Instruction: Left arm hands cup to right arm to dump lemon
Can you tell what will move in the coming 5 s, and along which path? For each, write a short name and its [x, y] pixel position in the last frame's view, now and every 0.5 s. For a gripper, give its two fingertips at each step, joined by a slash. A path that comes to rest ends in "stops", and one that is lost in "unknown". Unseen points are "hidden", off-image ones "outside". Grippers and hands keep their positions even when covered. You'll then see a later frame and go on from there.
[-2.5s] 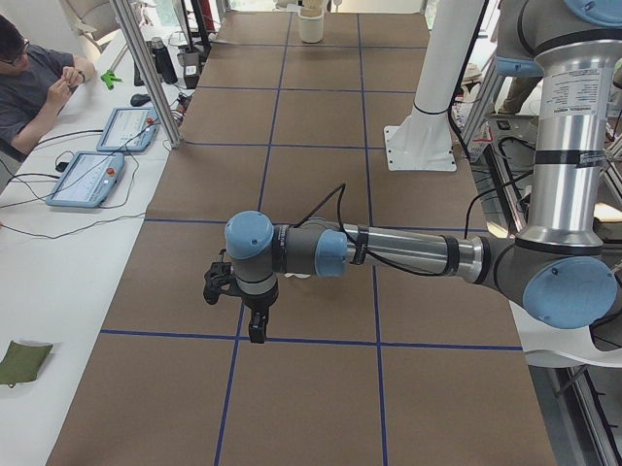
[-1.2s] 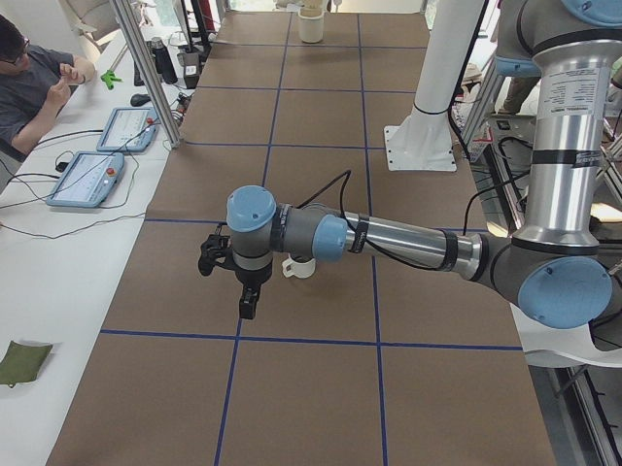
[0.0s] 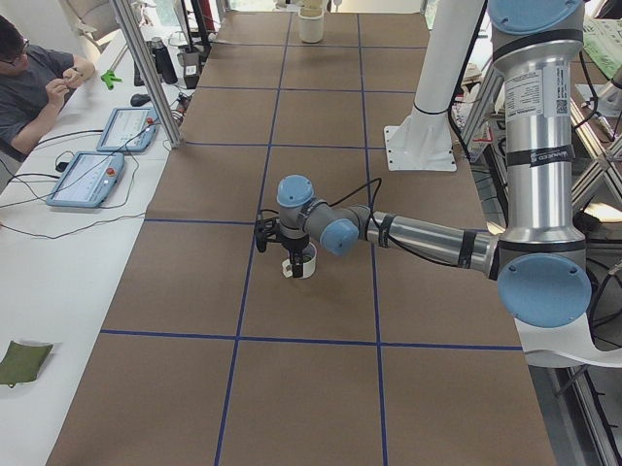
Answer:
white cup with handle: [299, 264] [299, 264] [299, 264] [299, 260] [286, 235] [267, 204] [243, 170] [237, 149] [241, 134] [246, 123] [252, 115]
robot's left gripper: [296, 275]/[293, 250] [301, 277]/[299, 252] [301, 275]/[300, 257] [300, 264]/[300, 262] [292, 244]/[292, 243] [264, 195]/[263, 194] [241, 162]/[241, 161] [232, 153]/[232, 153] [239, 139]/[239, 138] [249, 118]/[249, 117] [256, 111]/[255, 110]
robot's right gripper: [287, 0]/outside [284, 4]/outside [283, 5]/outside [281, 4]/outside [277, 8]/[273, 3] [269, 27]/[261, 21] [262, 51]/[252, 42] [268, 82]/[254, 69] [285, 103]/[271, 88] [291, 104]/[276, 90] [291, 104]/[276, 90]

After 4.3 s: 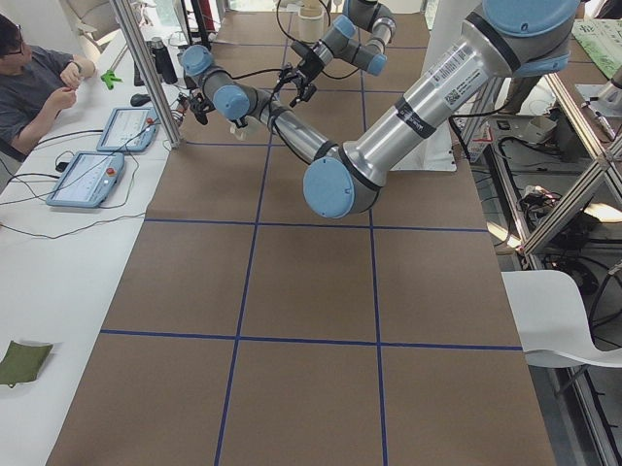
white cup with handle: [243, 126] [250, 119] [256, 111] [263, 111] [270, 114] [274, 113] [276, 110] [277, 108] [278, 106] stops
robot's left gripper: [245, 125]/[245, 125] [253, 112]/[253, 111] [258, 110]/[258, 109] [262, 109]/[262, 108] [272, 114]/[272, 113] [279, 115]/[278, 114] [280, 111]/[279, 110] [280, 108]/[280, 107] [281, 106]/[281, 105] stops

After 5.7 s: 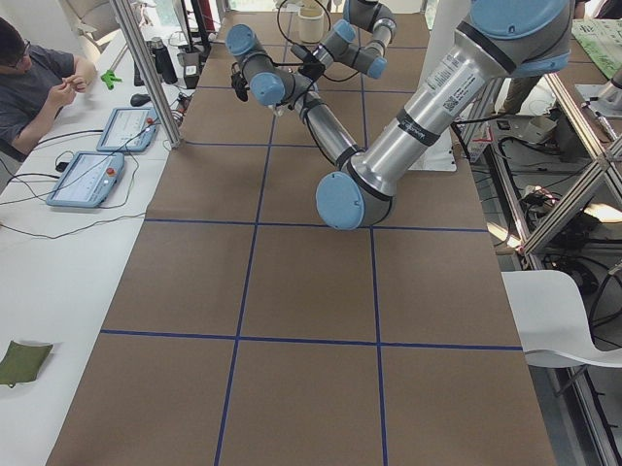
white cup with handle: [280, 102] hidden hidden [276, 47] [286, 31] [300, 9] [308, 7] [310, 8] [310, 5] stops
robot's left gripper: [285, 102]/[284, 99] [285, 110]/[278, 88] [270, 112]/[261, 90] [256, 120]/[247, 97] [238, 138]/[234, 115] [231, 151]/[229, 128] stops
robot's right gripper: [288, 107]/[276, 94] [287, 106]/[275, 94] [277, 89]/[269, 75] [279, 66]/[274, 54] [292, 42]/[288, 34] [303, 16]/[299, 11] [311, 9]/[308, 8] [312, 8]/[311, 12] [309, 1]/[312, 10] outside/[312, 6] outside/[311, 3]

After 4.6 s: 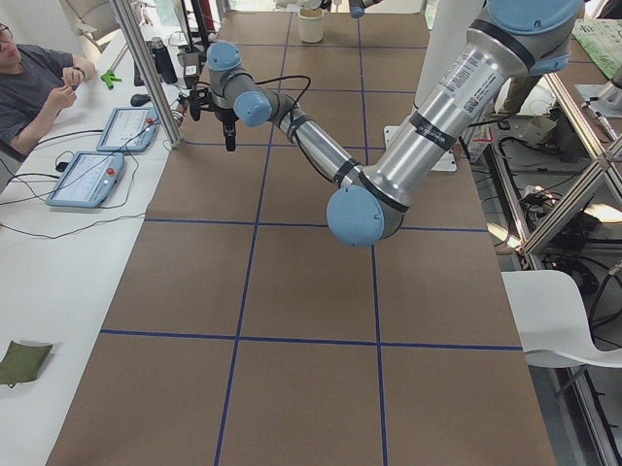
robot's right gripper: outside/[312, 5] outside/[311, 3] outside outside outside outside stops

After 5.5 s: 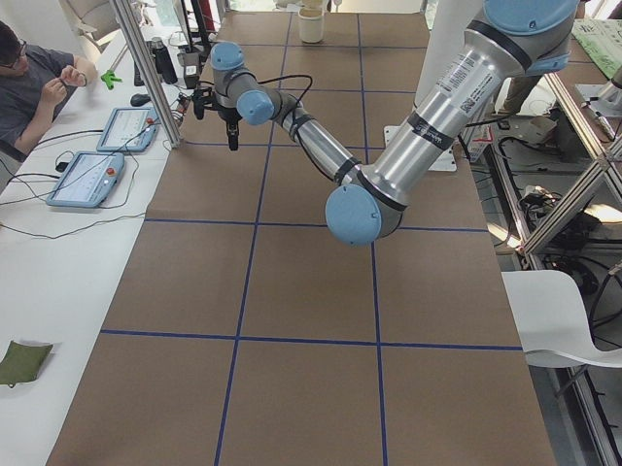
white cup with handle: [311, 2] [276, 15] [243, 27] hidden hidden hidden [260, 99] hidden hidden hidden hidden
robot's left gripper: [234, 150]/[233, 127] [236, 156]/[236, 133] [237, 156]/[238, 134] [240, 150]/[238, 127] [254, 129]/[246, 106] [269, 117]/[261, 94] [268, 118]/[260, 95] [273, 115]/[265, 93] [278, 114]/[271, 94] [279, 114]/[274, 97] [278, 109]/[277, 106]
robot's right gripper: outside outside [247, 40]/[242, 30] [241, 80]/[237, 66] [248, 98]/[244, 81] [263, 109]/[259, 91] [269, 110]/[266, 91] stops

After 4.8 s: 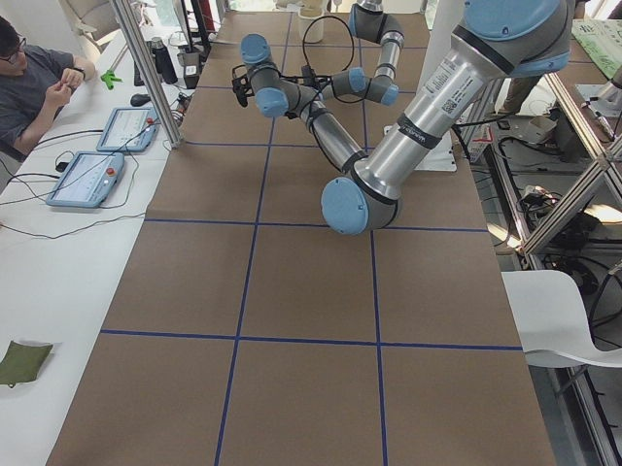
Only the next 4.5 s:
white cup with handle: hidden hidden hidden hidden [211, 119] [229, 162] [250, 212] [269, 247] [283, 258] [297, 268]
robot's left gripper: [277, 112]/[275, 104] [280, 109]/[279, 107] [277, 108]/[277, 107] [259, 102]/[259, 101] [225, 119]/[224, 118] [211, 167]/[211, 166] [240, 224]/[240, 223] [272, 260]/[272, 259] [293, 270]/[292, 269] [300, 272]/[299, 265]
robot's right gripper: [273, 110]/[270, 91] [274, 110]/[270, 90] [275, 111]/[271, 89] [275, 111]/[271, 89] [272, 105]/[266, 85] [256, 89]/[249, 74] [255, 48]/[251, 38] [273, 21]/[269, 11] [288, 22]/[284, 12] [289, 21]/[285, 12]

